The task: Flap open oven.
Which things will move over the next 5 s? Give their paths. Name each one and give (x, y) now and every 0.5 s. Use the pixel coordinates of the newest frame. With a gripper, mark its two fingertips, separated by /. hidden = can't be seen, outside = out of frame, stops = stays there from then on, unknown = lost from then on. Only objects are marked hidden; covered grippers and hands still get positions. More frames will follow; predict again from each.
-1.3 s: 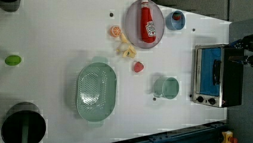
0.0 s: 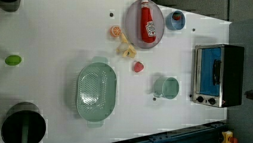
blue oven door with black handle: (210, 72) (210, 72) (210, 72) (210, 72) (210, 72) (209, 72) (207, 72) (200, 71) (190, 71) stops
robot gripper: (245, 94)/(247, 97) (242, 85)/(243, 88) (237, 75)/(238, 77) (225, 73)/(226, 75) (218, 74)/(219, 75) (214, 72)/(215, 74) (209, 70)/(210, 72) (198, 69)/(198, 71) (184, 69)/(185, 71) (181, 65)/(182, 67) (180, 60)/(181, 62)

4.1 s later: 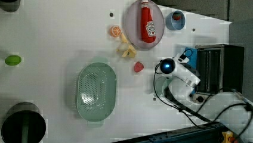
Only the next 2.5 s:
robot gripper: (182, 69)/(183, 71) (181, 64)/(182, 66) (180, 59)/(181, 61) (178, 54)/(180, 56) (199, 50)/(200, 52) (218, 60)/(219, 63)

